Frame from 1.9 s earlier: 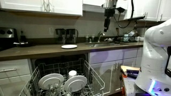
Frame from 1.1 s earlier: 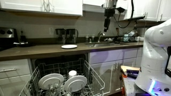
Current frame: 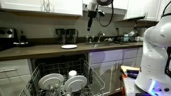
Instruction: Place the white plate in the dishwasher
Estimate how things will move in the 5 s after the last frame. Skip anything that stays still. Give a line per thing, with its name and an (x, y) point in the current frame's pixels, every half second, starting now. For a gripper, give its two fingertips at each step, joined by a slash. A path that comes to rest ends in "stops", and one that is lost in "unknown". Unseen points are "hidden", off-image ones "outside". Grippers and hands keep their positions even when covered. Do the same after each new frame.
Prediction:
gripper: (89, 28)/(88, 31) (80, 32)/(80, 36) (76, 34)/(76, 38) (76, 35)/(76, 40) (74, 40)/(74, 45) (71, 41)/(72, 47) (71, 41)/(72, 47) (71, 42)/(72, 49) (73, 42)/(73, 49) (73, 41)/(73, 48) (72, 42)/(72, 48)

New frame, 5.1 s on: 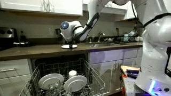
white plate: (69, 47) (69, 47) (69, 47) (69, 47) (69, 47) (69, 46) (68, 45) (66, 46) (64, 46) stops
gripper: (72, 42)/(72, 48) (70, 40)/(70, 47) (68, 41)/(68, 47) (67, 43)/(67, 49) (67, 46)/(67, 48) (67, 47)/(67, 47) (66, 45)/(66, 46) (63, 45)/(63, 46) (61, 47)/(61, 47) stops

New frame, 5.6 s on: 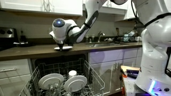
gripper: (61, 49)/(61, 50) (62, 50)/(62, 50) (61, 50)/(61, 50) (60, 50)/(60, 50) (60, 50)/(60, 52) (59, 48)/(59, 54) (59, 46)/(60, 55) (60, 46)/(62, 55) (61, 46)/(63, 53) stops

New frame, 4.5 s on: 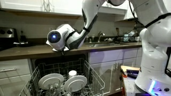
gripper: (61, 48)/(63, 52) (62, 49)/(63, 53) (63, 50)/(63, 50) (63, 49)/(63, 50) (63, 48)/(63, 49) (62, 48)/(62, 48) stops

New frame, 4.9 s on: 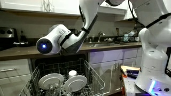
gripper: (61, 47)/(61, 48) (61, 48)/(61, 49) (59, 50)/(59, 51) (58, 49)/(58, 50) (57, 50)/(57, 50) (56, 50)/(56, 51) (56, 49)/(56, 50) (56, 49)/(56, 50) (55, 51)/(55, 52) (52, 52)/(52, 53) (52, 53)/(52, 53)

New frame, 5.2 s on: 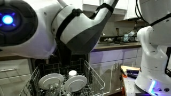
white plate: hidden (46, 53) (46, 53) (46, 53) (46, 53) (46, 56) (48, 61) (53, 65) (57, 66) stops
gripper: (52, 53)/(52, 53) (48, 53)/(47, 54) (48, 53)/(48, 54) (48, 53)/(48, 54) (48, 53)/(48, 54) (49, 55)/(49, 56) (50, 59)/(50, 60) (56, 65)/(56, 66) (62, 67)/(62, 68) (64, 66)/(64, 67) (64, 67)/(64, 68)

